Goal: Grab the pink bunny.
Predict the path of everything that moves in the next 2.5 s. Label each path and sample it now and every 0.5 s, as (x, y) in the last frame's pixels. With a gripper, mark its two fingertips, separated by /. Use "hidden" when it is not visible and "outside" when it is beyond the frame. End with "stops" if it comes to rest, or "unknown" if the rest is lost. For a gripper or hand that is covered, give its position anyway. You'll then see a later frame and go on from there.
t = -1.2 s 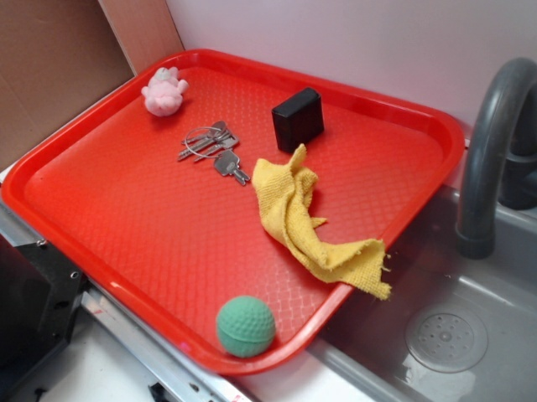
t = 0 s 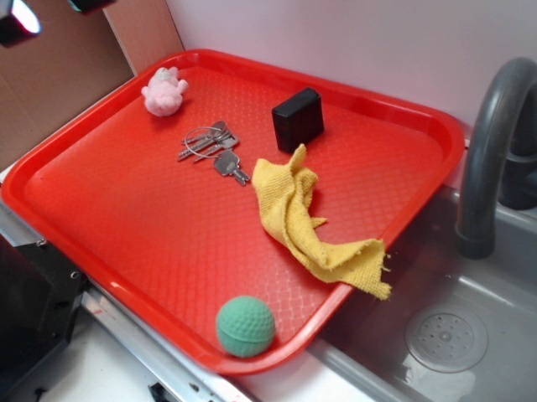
pink plush bunny: (164, 92) (164, 92) (168, 90) (170, 86) (152, 89) (96, 19)
black robot gripper: (26, 39)/(91, 10) (86, 72)/(143, 50) (133, 96)/(182, 81) (153, 106)/(196, 94) (136, 109)/(178, 101) (87, 46)/(133, 36)

